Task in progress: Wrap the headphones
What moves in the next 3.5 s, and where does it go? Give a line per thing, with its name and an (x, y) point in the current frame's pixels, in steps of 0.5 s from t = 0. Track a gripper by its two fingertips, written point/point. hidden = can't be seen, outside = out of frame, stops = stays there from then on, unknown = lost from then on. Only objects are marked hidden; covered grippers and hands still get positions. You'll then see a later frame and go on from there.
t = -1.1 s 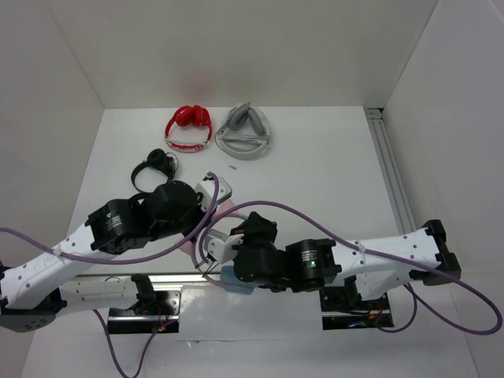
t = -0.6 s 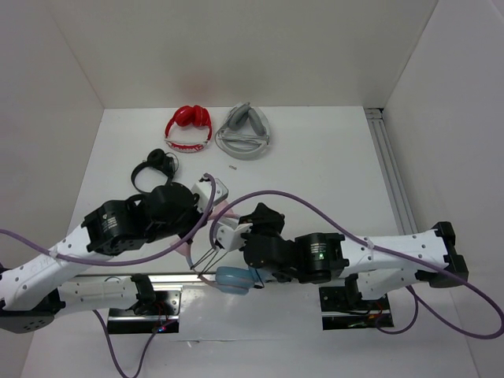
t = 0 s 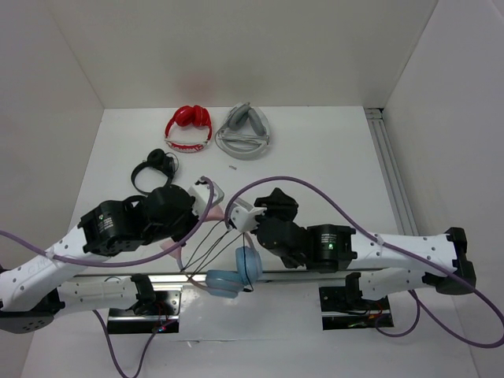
pink and blue cat-ear headphones: (216, 251) (225, 236) (229, 195) (227, 177) (230, 181) stops
robot's left gripper: (197, 223)/(197, 223) (205, 210)/(205, 210) (204, 179)/(204, 179) (201, 166)/(201, 166) (204, 173)/(204, 173) (190, 175)/(206, 179) (158, 136)/(191, 138) (112, 218)/(138, 223)
robot's right gripper: (272, 196)/(276, 188) (276, 168)/(309, 152) (279, 182)/(314, 169) (275, 188)/(309, 174) (270, 190)/(303, 175) (265, 194)/(298, 178) (278, 195)/(309, 180) (312, 206)/(341, 195)

